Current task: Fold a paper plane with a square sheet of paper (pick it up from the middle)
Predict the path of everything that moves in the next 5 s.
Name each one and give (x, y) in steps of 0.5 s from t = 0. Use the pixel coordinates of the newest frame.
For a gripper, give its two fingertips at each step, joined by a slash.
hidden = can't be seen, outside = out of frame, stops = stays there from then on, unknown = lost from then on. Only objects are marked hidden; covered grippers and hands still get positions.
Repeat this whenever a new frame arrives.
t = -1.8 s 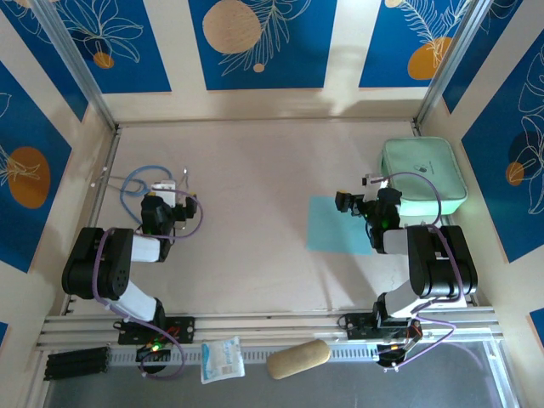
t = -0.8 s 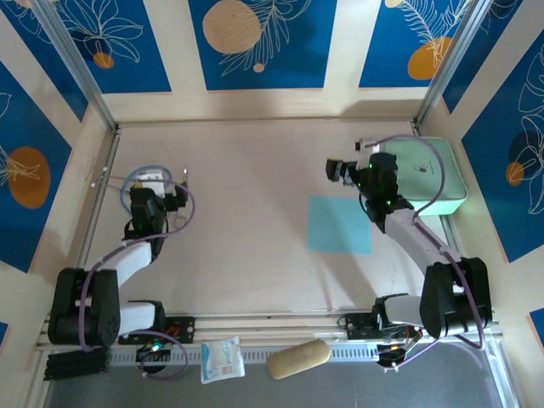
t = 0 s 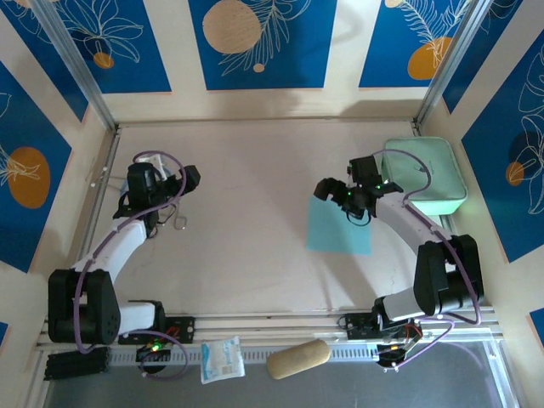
light blue square paper: (339, 224) (334, 224) (289, 218) (266, 217) (263, 218) (263, 218) (263, 218) (263, 218) (265, 214) (275, 202) (270, 211)
robot's left gripper: (171, 180)/(194, 171) (179, 182)/(200, 172) (183, 183)/(204, 171) (190, 190)/(212, 177) (231, 210)/(258, 203) (251, 215)/(277, 214) (251, 216)/(274, 216) (251, 216)/(272, 217) (259, 216)/(270, 215) (272, 195)/(278, 193) (262, 209)/(267, 208)
robot's right gripper: (321, 194)/(345, 207) (315, 219)/(340, 230) (269, 212)/(292, 222) (250, 203)/(271, 215) (309, 177)/(336, 187) (322, 174)/(349, 183) (322, 176)/(350, 185) (322, 178)/(349, 187) (323, 177)/(350, 186) (320, 174)/(343, 186) (303, 188)/(314, 196)

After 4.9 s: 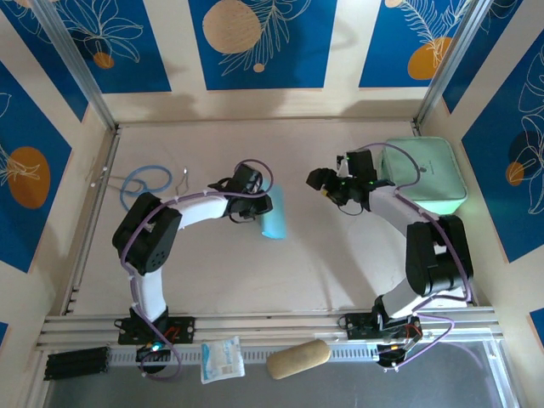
robot's left gripper: (264, 208)/(269, 207) (261, 212)/(264, 211) (259, 213)/(263, 212) (248, 216)/(262, 213) (249, 217)/(260, 215) (249, 218)/(258, 216) (249, 218)/(259, 216) (249, 218)/(259, 216) (249, 218)/(259, 216) (246, 215)/(260, 213) (262, 199)/(266, 197)
robot's right gripper: (309, 182)/(323, 192) (283, 207)/(287, 210) (279, 217)/(281, 218) (279, 216)/(281, 217) (284, 194)/(289, 198) (293, 199)/(299, 202) (291, 201)/(297, 204) (281, 210)/(285, 212) (272, 217)/(274, 218) stops

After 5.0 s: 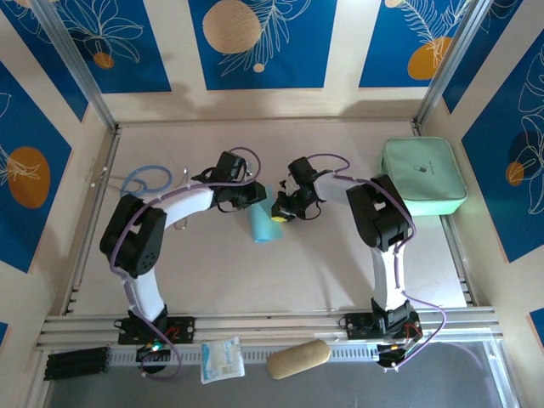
robot's left gripper: (262, 199)/(266, 197) (265, 213)/(266, 212) (258, 215)/(259, 215) (252, 219)/(253, 219) (245, 217)/(246, 216) (256, 214)/(257, 214) (241, 206)/(241, 206) (256, 206)/(256, 205) (246, 207)/(247, 206) (239, 201)/(240, 200) (249, 196)/(250, 196)

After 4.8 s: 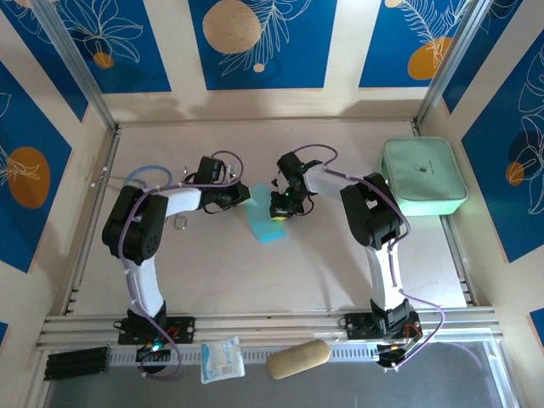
robot's left gripper: (249, 197)/(250, 196) (244, 194)/(245, 194) (234, 182)/(235, 182) (259, 211)/(260, 210) (263, 222)/(264, 222) (260, 228)/(261, 228) (256, 222)/(257, 222) (256, 224)/(256, 223) (253, 226)/(253, 226) (264, 232)/(264, 232) (259, 242)/(260, 242)

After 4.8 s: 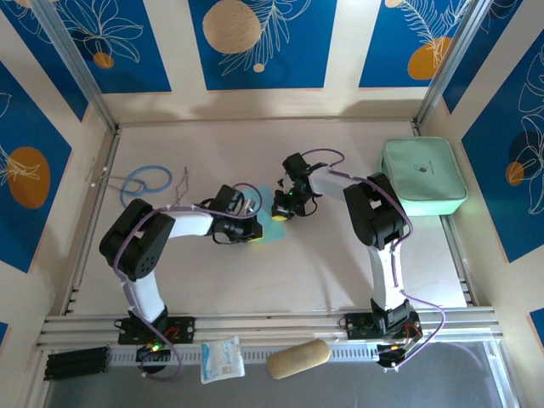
light blue square paper: (264, 216) (265, 215) (266, 214) (267, 213) (273, 211) stops
robot's left gripper: (263, 238)/(263, 237) (252, 249)/(253, 249) (264, 222)/(264, 222) (260, 232)/(261, 232) (257, 221)/(258, 221) (267, 208)/(268, 207) stops
robot's right gripper: (277, 220)/(278, 220) (277, 220)/(278, 220) (278, 219)/(279, 219) (281, 219)/(281, 219) (283, 215)/(286, 217) (292, 208)/(299, 212) (292, 218)/(301, 224) (288, 225)/(297, 230) (286, 224)/(295, 229) stops

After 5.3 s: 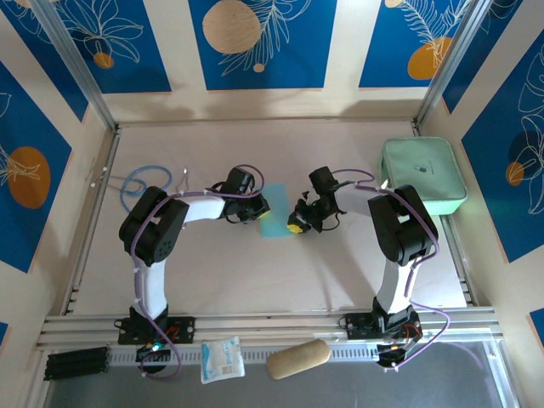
robot's left gripper: (266, 211)/(267, 210) (263, 201)/(266, 199) (263, 206)/(266, 205) stops
robot's right gripper: (290, 227)/(291, 228) (293, 229)/(293, 229) (291, 224)/(291, 224) (279, 219)/(279, 219) (274, 217)/(274, 217) stops

